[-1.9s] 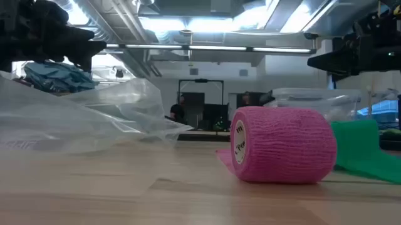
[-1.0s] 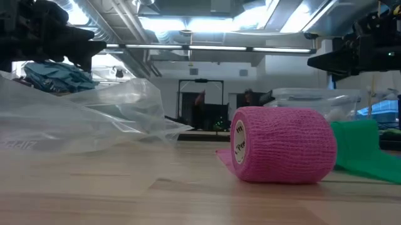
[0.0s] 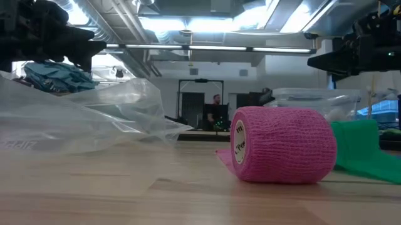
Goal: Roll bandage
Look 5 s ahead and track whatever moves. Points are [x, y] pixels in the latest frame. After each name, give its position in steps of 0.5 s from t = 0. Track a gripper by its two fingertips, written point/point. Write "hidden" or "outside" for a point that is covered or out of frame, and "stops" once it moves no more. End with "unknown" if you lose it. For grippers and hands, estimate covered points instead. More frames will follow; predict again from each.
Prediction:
robot's left gripper: [106, 47]/[95, 38] [106, 47]/[95, 38] [106, 47]/[95, 37] [106, 47]/[95, 36] [106, 50]/[96, 34] [109, 53]/[103, 39] [111, 55]/[105, 42] [112, 61]/[107, 47] stops
robot's right gripper: [308, 64]/[308, 66] [308, 64]/[308, 66] [308, 64]/[308, 65] [308, 61]/[309, 63] [308, 59]/[309, 61] [308, 51]/[308, 51] [292, 53]/[292, 53] [264, 79]/[263, 78] [271, 104]/[271, 104] [283, 121]/[283, 121] [282, 121]/[282, 121]

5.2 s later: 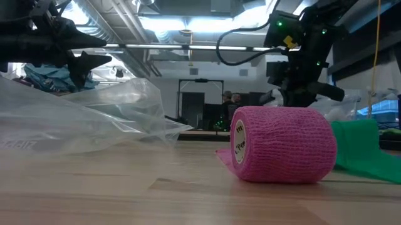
robot's right gripper: [285, 123]/[285, 123] [297, 126]/[297, 126] [330, 130]/[330, 130] [301, 121]/[301, 121] [289, 116]/[289, 116] [297, 128]/[297, 128] [324, 130]/[324, 130] [383, 138]/[383, 138] [344, 133]/[344, 133] [295, 122]/[295, 122] [293, 122]/[293, 122]

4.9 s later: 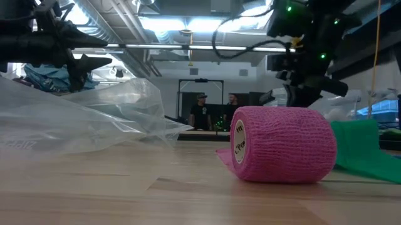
robot's left gripper: [112, 63]/[108, 48] [112, 63]/[108, 48] [112, 62]/[108, 49] [112, 64]/[109, 50] [116, 35]/[113, 26] [164, 13]/[164, 10] [234, 55]/[234, 55] [277, 92]/[277, 92] [303, 112]/[303, 112] [312, 134]/[312, 134] [336, 131]/[336, 131]
robot's right gripper: [288, 120]/[288, 120] [304, 128]/[304, 128] [349, 145]/[349, 145] [363, 155]/[363, 155] [346, 139]/[346, 139] [362, 126]/[362, 126] [382, 133]/[382, 133] [373, 145]/[373, 145] [397, 168]/[397, 168] outside outside

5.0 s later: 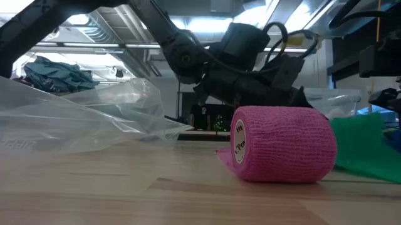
blue bandage roll: [390, 141] [390, 141] [390, 141] [390, 141] [390, 141] [389, 141] hidden hidden [330, 128] [298, 89] [275, 51]
robot's left gripper: [337, 130]/[337, 130] [344, 110]/[344, 110] [334, 113]/[334, 113] [332, 137]/[337, 135] [335, 131]/[344, 130] [340, 125]/[350, 125] [338, 150]/[349, 151] [344, 139]/[352, 139] [317, 129]/[317, 129] [282, 77]/[283, 77] [259, 42]/[259, 42]
robot's right gripper: outside outside outside outside outside outside outside outside [360, 101]/[360, 101] [358, 65]/[356, 65] [320, 65]/[308, 60]

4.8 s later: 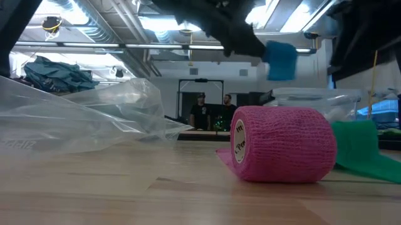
blue bandage roll: [281, 61] [266, 37] [263, 35] [262, 35] [262, 35] [252, 28] [242, 22] [222, 31] [196, 73] [236, 52] [243, 45]
robot's left gripper: [267, 54]/[267, 54] [253, 34]/[253, 34] [249, 37]/[249, 37] [249, 36]/[250, 36] [250, 35]/[250, 35] [235, 22]/[235, 22] [232, 22]/[232, 22] [217, 30]/[217, 30] [180, 75]/[180, 75] [229, 51]/[229, 51] [236, 38]/[236, 38]
robot's right gripper: [341, 68]/[332, 66] [298, 60]/[292, 55] [286, 48]/[284, 43] [283, 53]/[280, 48] [280, 65]/[274, 51] [284, 70]/[282, 63] [264, 71]/[266, 72] [263, 54]/[265, 54] [303, 39]/[303, 42] [292, 47]/[294, 54] [275, 40]/[275, 52]

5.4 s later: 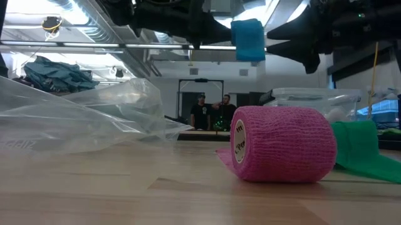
blue bandage roll: [248, 39] [250, 34] [250, 33] [251, 30] [252, 26] [253, 22] [253, 18] [253, 18] [252, 20] [250, 21] [241, 22]
robot's left gripper: [237, 36]/[237, 36] [239, 31]/[239, 31] [239, 31]/[239, 31] [237, 40]/[237, 40] [242, 29]/[242, 29] [247, 9]/[247, 9] [244, 16]/[244, 16] [244, 15]/[244, 15] [244, 10]/[244, 10] [242, 12]/[242, 12] [233, 10]/[233, 10]
robot's right gripper: [266, 36]/[266, 50] [260, 35]/[260, 49] [260, 39]/[260, 41] [261, 1]/[261, 1] [251, 25]/[251, 25] [251, 60]/[251, 60] [255, 26]/[255, 26] [254, 34]/[253, 44] [256, 36]/[255, 55] [254, 41]/[254, 60] [251, 38]/[252, 56]

